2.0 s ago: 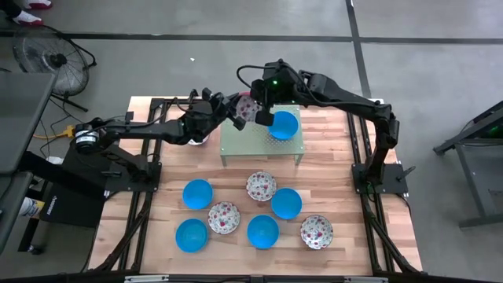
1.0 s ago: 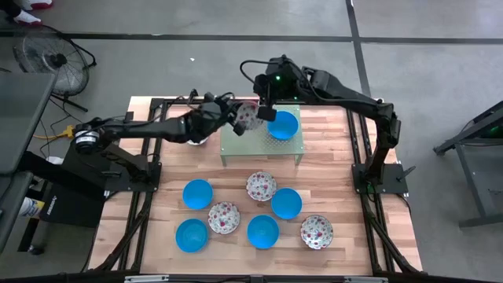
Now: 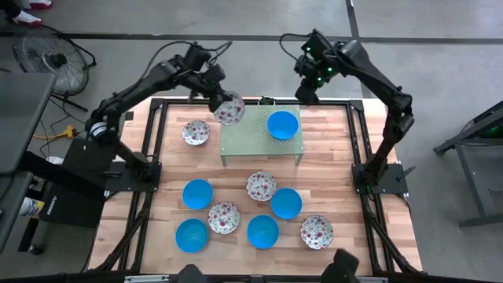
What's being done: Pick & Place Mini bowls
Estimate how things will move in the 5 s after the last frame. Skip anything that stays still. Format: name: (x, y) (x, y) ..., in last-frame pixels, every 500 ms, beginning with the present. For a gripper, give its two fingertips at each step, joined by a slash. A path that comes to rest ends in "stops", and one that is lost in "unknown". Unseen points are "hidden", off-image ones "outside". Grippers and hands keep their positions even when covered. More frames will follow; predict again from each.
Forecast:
floral bowl with pink exterior: (229, 108) (235, 116) (240, 120) (237, 122) (241, 125) stops
robot's left gripper: (231, 98)/(231, 99) (236, 108)/(237, 108) (240, 113)/(240, 113) (236, 115)/(236, 115) (239, 119)/(239, 120) (239, 120)/(241, 121) (241, 117)/(243, 119) (240, 116)/(243, 119) (240, 116)/(243, 119) (243, 115)/(245, 119) (244, 113)/(246, 117)
robot's right gripper: (300, 89)/(301, 89) (308, 84)/(308, 84) stops

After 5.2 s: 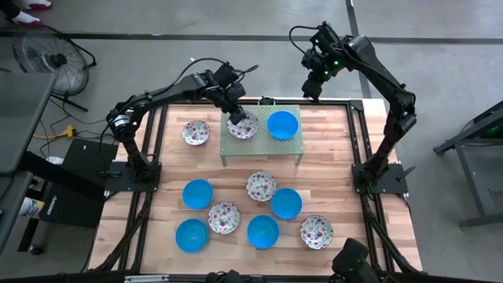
robot's left gripper: (243, 113)/(247, 118) (244, 113)/(248, 121) (243, 107)/(247, 115) (229, 98)/(233, 109) (219, 103)/(220, 114) (204, 104)/(206, 115) (189, 120)/(195, 128) (184, 119)/(191, 127) (189, 124)/(194, 131) stops
robot's right gripper: (307, 82)/(307, 82) (307, 82)/(307, 82) (308, 82)/(308, 82) (311, 83)/(311, 83) (311, 85)/(311, 85) (324, 76)/(324, 76) (331, 72)/(331, 72) stops

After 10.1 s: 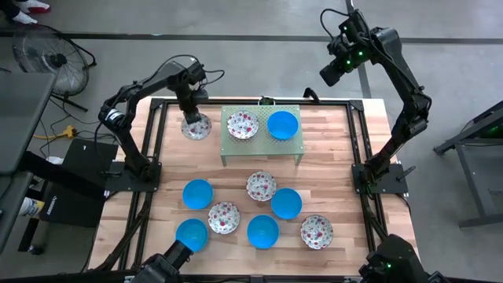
floral bowl with pink exterior: (196, 127) (204, 112) (218, 105) (231, 109) (238, 113) (243, 118) (244, 122) stops
robot's left gripper: (195, 119)/(195, 120) (202, 106)/(202, 106) (216, 96)/(216, 96) (230, 103)/(230, 103) (232, 107)/(232, 107) (239, 113)/(239, 113) (236, 113)/(238, 115) (236, 108)/(238, 110) (224, 101)/(225, 103) (219, 107)/(219, 109) (220, 113)/(220, 116)

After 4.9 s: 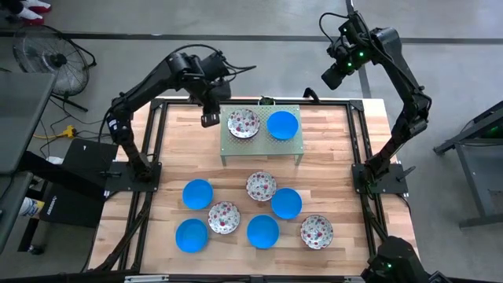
robot's left gripper: (219, 110)/(220, 113) (223, 120)/(223, 123) (205, 129)/(205, 132) (197, 142)/(198, 145) (198, 157)/(198, 160) (199, 158)/(199, 161) stops
robot's right gripper: (330, 76)/(330, 76) (329, 79)/(329, 79) (331, 88)/(331, 88) (339, 120)/(339, 120) (343, 151)/(343, 151) (339, 178)/(339, 178) (341, 199)/(341, 199) (336, 223)/(338, 223) (326, 230)/(334, 227) (325, 231)/(332, 229) (329, 229)/(329, 229)

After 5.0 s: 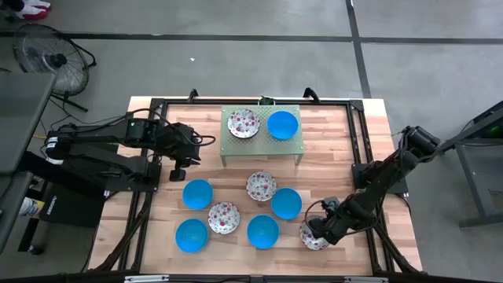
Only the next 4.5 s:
floral bowl with pink exterior: (315, 233) (317, 222) (309, 190) (287, 147) (273, 118) (269, 108) (268, 103) (263, 112) (259, 110) (251, 115)
robot's left gripper: (200, 160)/(200, 163) (201, 161)/(200, 164) (206, 159)/(205, 163) (225, 141)/(225, 145) (240, 127)/(241, 130) (249, 112)/(255, 123) (253, 102)/(262, 114) (250, 100)/(259, 113) (245, 97)/(251, 104) (245, 99)/(245, 99)
robot's right gripper: (329, 229)/(329, 229) (331, 221)/(331, 221) (319, 181)/(319, 181) (299, 133)/(299, 133) (285, 104)/(285, 104) (281, 97)/(281, 97) (278, 94)/(278, 94) (271, 103)/(271, 103) (269, 105)/(269, 105) (266, 112)/(266, 112)

